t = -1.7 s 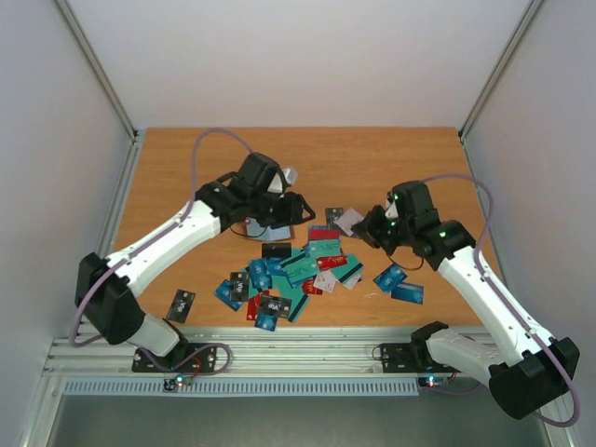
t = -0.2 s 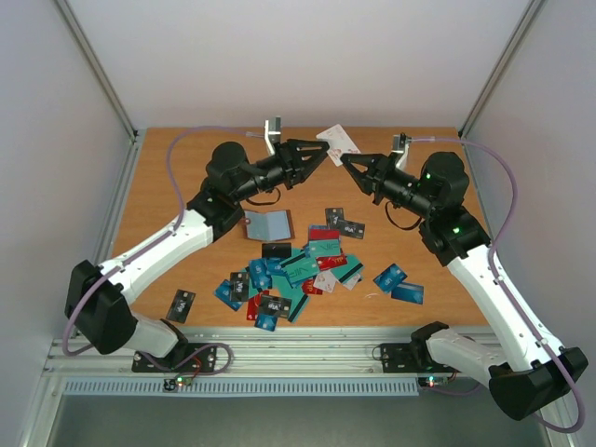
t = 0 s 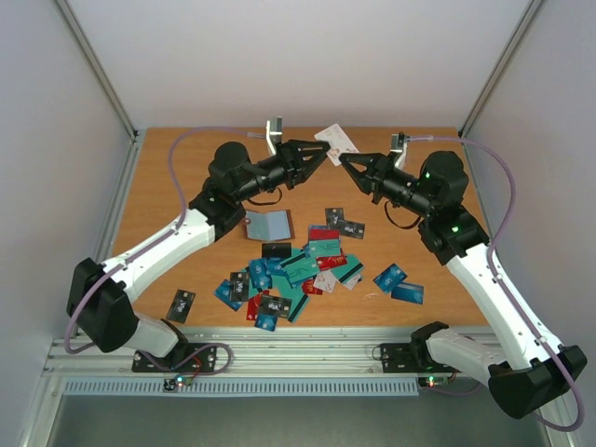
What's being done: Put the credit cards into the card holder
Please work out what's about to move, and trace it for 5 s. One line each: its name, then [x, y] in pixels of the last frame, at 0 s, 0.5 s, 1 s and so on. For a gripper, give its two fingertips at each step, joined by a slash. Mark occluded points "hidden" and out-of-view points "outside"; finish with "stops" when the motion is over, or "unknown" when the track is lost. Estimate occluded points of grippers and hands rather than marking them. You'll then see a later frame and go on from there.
white credit card: [336, 143] [334, 142] [326, 147] [277, 191] [261, 208] [259, 218] [259, 222] [261, 223] [262, 223] stops
robot's left gripper: [328, 151]/[330, 145] [331, 143]/[331, 143] [323, 146]/[323, 146] [274, 192]/[274, 192] [259, 206]/[259, 206] [257, 218]/[257, 218] [256, 221]/[256, 221] [257, 222]/[257, 222] [260, 222]/[260, 222] [262, 219]/[262, 219] [264, 217]/[264, 217]
robot's right gripper: [340, 156]/[340, 156] [338, 155]/[338, 155] [335, 159]/[343, 164] [326, 187]/[340, 190] [297, 204]/[309, 206] [280, 202]/[290, 204] [276, 210]/[284, 213] [277, 217]/[285, 219] [278, 220]/[286, 222] stops

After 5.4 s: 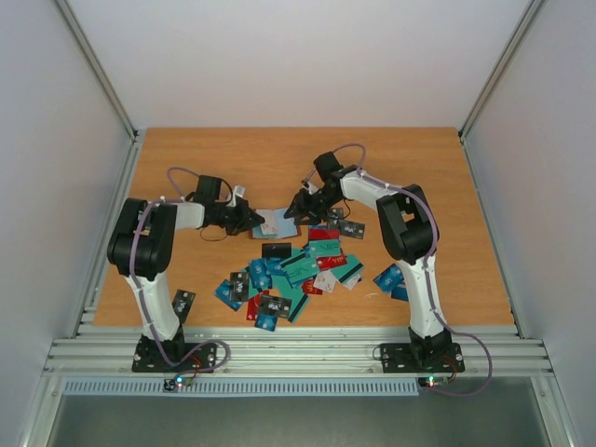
white credit card: [267, 222] [270, 223] [273, 223] [277, 223] [279, 223] [282, 224] [284, 226] [282, 228] [284, 229] [287, 230] [290, 230]
robot's left gripper: [265, 221]/[265, 221] [268, 221]/[268, 221] [271, 222]/[271, 222] [275, 222]/[275, 222] [276, 221]/[276, 221] [278, 224]/[281, 223] [276, 227]/[285, 223] [270, 229]/[283, 223] [275, 233]/[288, 226] [278, 233]/[291, 226] [282, 232]/[294, 225]

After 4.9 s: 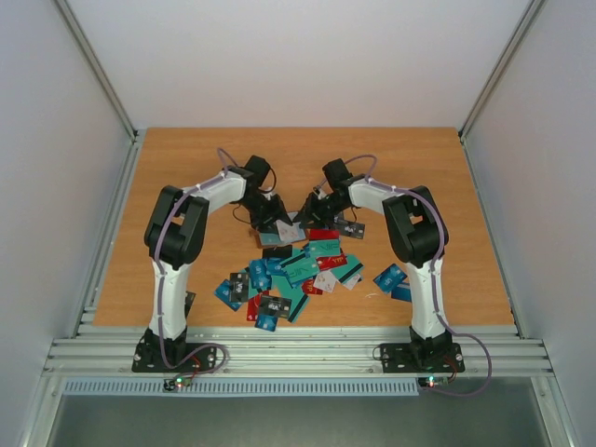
robot's left gripper: [282, 232]/[294, 225] [281, 232]/[294, 227] [277, 227]/[284, 226] [278, 230]/[278, 230] [280, 231]/[280, 231] [281, 231]/[281, 231] [281, 231]/[281, 231] [282, 230]/[282, 230] [282, 229]/[282, 229] [264, 217]/[265, 217] [244, 221]/[245, 221]
robot's right gripper: [292, 220]/[297, 222] [293, 221]/[301, 224] [294, 225]/[303, 227] [294, 222]/[302, 224] [292, 224]/[300, 225] [291, 225]/[298, 226] [293, 226]/[300, 227] [291, 227]/[298, 228] [281, 223]/[288, 224] [271, 222]/[278, 223] [258, 224]/[265, 224]

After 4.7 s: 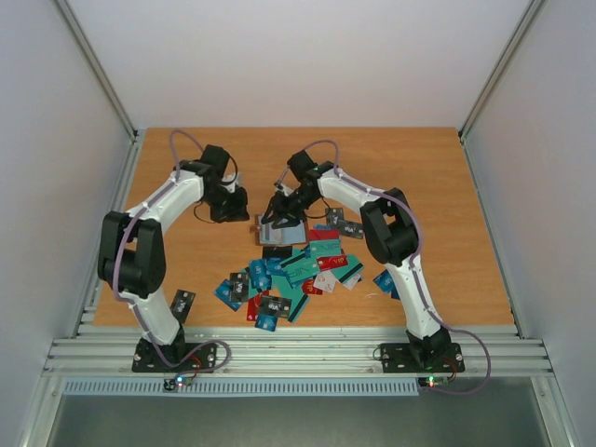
robot's left gripper: [249, 218]/[250, 218] [243, 219]/[244, 218] [248, 227]/[257, 226] [283, 243]/[292, 245] [311, 231]/[318, 232] [316, 239]/[323, 240] [317, 244]/[324, 245] [318, 245]/[325, 246] [322, 247]/[328, 247] stops
robot's right gripper: [262, 222]/[270, 223] [258, 223]/[265, 223] [293, 220]/[302, 219] [337, 243]/[346, 247] [338, 240]/[346, 246] [338, 243]/[346, 248] [335, 242]/[343, 248] [333, 241]/[340, 247] [331, 243]/[337, 249] [329, 247]/[331, 250] [330, 249]/[330, 249]

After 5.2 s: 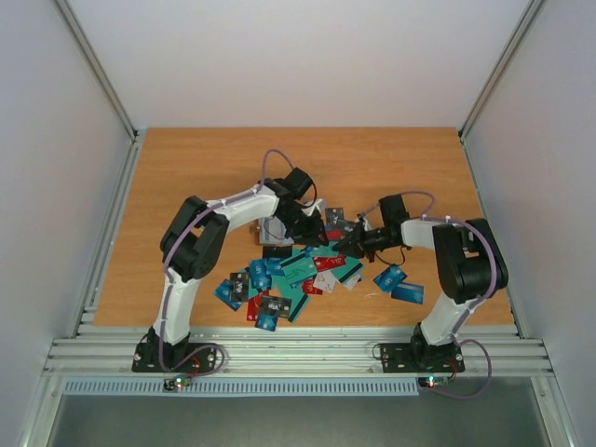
teal credit card: [323, 249] [327, 230] [301, 247] [296, 261] [292, 266] [292, 268] [293, 270] [295, 268] [297, 266] [296, 265] [294, 248]
robot's left gripper: [320, 244]/[328, 243] [298, 211]/[307, 215] [283, 220]/[290, 227] [273, 244]/[275, 258] [282, 263]/[282, 274] [284, 265]/[283, 276] [284, 264]/[284, 277] [288, 265]/[288, 275] [291, 263]/[292, 270] [292, 268]/[292, 268] [291, 246]/[291, 246]
robot's right gripper: [333, 245]/[333, 245] [334, 228]/[334, 228] [310, 244]/[310, 244] [305, 269]/[305, 269] [295, 268]/[295, 268] [300, 271]/[300, 271] [300, 271]/[300, 271] [302, 269]/[302, 269] [301, 267]/[301, 267] [298, 266]/[298, 266] [302, 259]/[303, 233]

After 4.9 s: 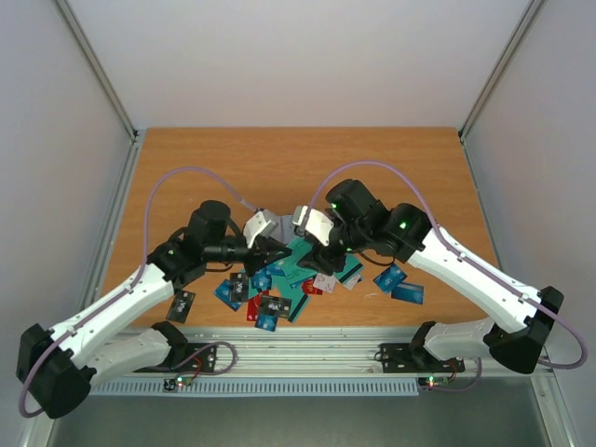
teal credit card: [296, 251] [274, 222] [269, 223] [274, 224] [276, 224] [279, 223] [282, 222] [283, 223] [286, 228] stops
robot's left gripper: [291, 250]/[291, 250] [273, 219]/[273, 219] [269, 222]/[269, 222] [275, 223]/[275, 223] [277, 223]/[277, 223] [282, 219]/[282, 219] [284, 219]/[284, 219] [284, 222]/[284, 222] [283, 232]/[290, 228] [272, 233]/[288, 228] [273, 229]/[288, 226]
robot's right gripper: [301, 264]/[300, 238] [303, 213]/[318, 200] [307, 215]/[316, 216] [301, 212]/[307, 213] [300, 219]/[305, 220] [299, 220]/[303, 221] [299, 220]/[303, 221] [300, 221]/[303, 222] [301, 221]/[303, 222] [301, 221]/[303, 222] [303, 224]/[306, 226]

